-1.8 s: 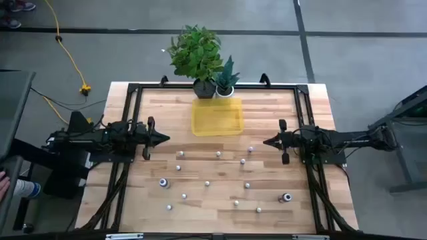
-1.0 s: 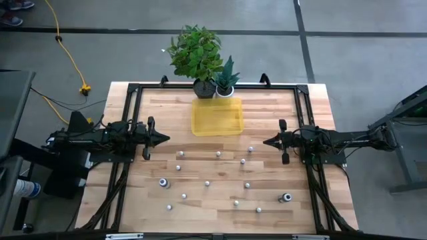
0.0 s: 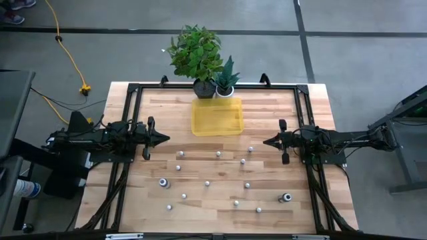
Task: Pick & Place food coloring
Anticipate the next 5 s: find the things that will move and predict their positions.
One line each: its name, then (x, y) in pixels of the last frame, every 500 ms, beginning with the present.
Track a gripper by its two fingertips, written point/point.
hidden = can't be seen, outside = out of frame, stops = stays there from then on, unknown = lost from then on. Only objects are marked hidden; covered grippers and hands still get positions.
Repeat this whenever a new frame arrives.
robot's left gripper: (170, 139)/(170, 139) (170, 139)/(170, 139) (170, 138)/(170, 138) (162, 126)/(162, 126) (155, 122)/(155, 122) (146, 122)/(146, 122) (136, 132)/(136, 132) (142, 131)/(142, 131) (137, 129)/(146, 135) (139, 131)/(150, 136) (141, 132)/(152, 137)

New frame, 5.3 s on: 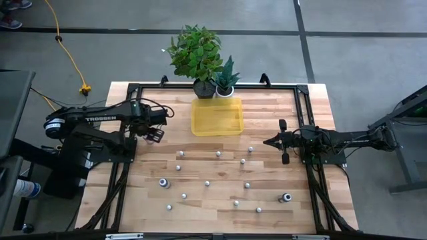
robot's left gripper: (142, 131)/(150, 135) (142, 132)/(149, 135) (143, 132)/(149, 135) (144, 135)/(150, 138) (146, 136)/(150, 138) (152, 133)/(156, 135) (172, 123)/(175, 126) (194, 117)/(195, 121) (194, 112)/(198, 115) (196, 110)/(199, 112) (194, 105)/(198, 106)

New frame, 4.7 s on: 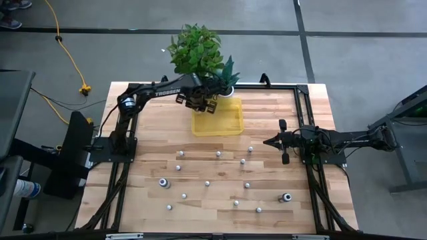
robot's left gripper: (194, 106)/(198, 107) (193, 105)/(198, 107) (193, 105)/(199, 107) (197, 108)/(203, 111) (198, 119)/(202, 125) (177, 146)/(179, 153) (155, 167)/(156, 175) (159, 174)/(159, 182) (162, 176)/(162, 188) stops

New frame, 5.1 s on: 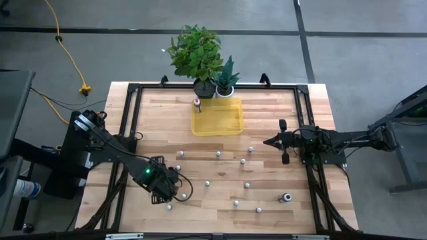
robot's left gripper: (164, 175)/(164, 187) (163, 180)/(163, 186) (167, 173)/(167, 178) (182, 147)/(183, 151) (201, 125)/(204, 128) (197, 111)/(201, 113) (195, 112)/(199, 113) (194, 110)/(198, 111) (193, 109)/(198, 110) (192, 108)/(202, 111) (200, 108)/(209, 115)

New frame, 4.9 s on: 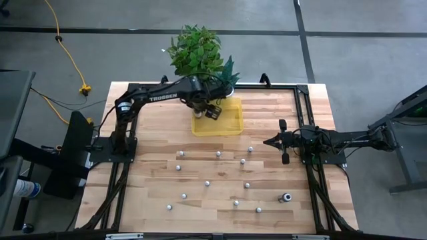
robot's left gripper: (198, 107)/(208, 112) (211, 122)/(215, 133) (210, 147)/(210, 159) (197, 153)/(201, 165) (181, 146)/(188, 155) (177, 149)/(185, 156) stops

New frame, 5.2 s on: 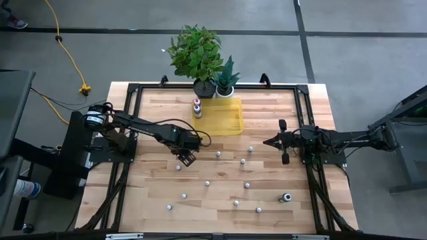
robot's left gripper: (180, 150)/(184, 155) (180, 151)/(183, 154) (183, 153)/(184, 154) (193, 147)/(194, 148) (202, 138)/(203, 140) (216, 126)/(217, 127) (225, 120)/(226, 122) (229, 119)/(230, 120) (231, 122)/(232, 124) (229, 124)/(230, 125) (229, 125)/(231, 127)

